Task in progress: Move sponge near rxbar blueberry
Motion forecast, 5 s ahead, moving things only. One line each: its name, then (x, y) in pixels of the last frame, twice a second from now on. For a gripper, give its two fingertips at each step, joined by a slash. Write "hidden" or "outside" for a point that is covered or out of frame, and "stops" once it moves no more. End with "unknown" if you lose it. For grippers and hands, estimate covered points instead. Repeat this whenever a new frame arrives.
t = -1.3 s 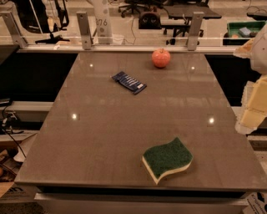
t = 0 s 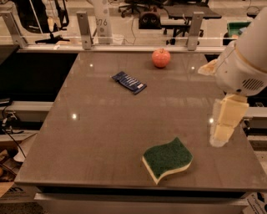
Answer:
green and yellow sponge: (167, 159) (167, 159) (167, 159) (167, 159) (167, 159) (167, 158) (167, 159) (165, 148) (163, 135) (161, 122) (160, 110)
white robot gripper with yellow fingers: (199, 71)/(215, 145) (187, 87)/(208, 161) (174, 102)/(202, 178) (168, 108)/(196, 184) (164, 123)/(185, 179) (163, 137)/(175, 171) (164, 141)/(174, 171) (162, 131)/(172, 160) (161, 117)/(170, 145) (160, 106)/(167, 132) (159, 94)/(165, 118)

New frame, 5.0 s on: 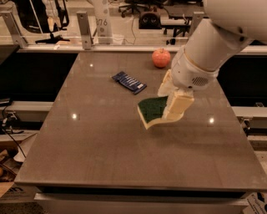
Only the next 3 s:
green and yellow sponge: (160, 110) (156, 101) (151, 92) (149, 87) (150, 84) (152, 84) (154, 84)
white robot gripper with yellow fingers: (159, 94)/(165, 118) (155, 87)/(159, 109) (151, 79)/(153, 99) (149, 75)/(150, 94) (151, 73)/(151, 91) (153, 73)/(152, 90) (154, 73)/(154, 89)

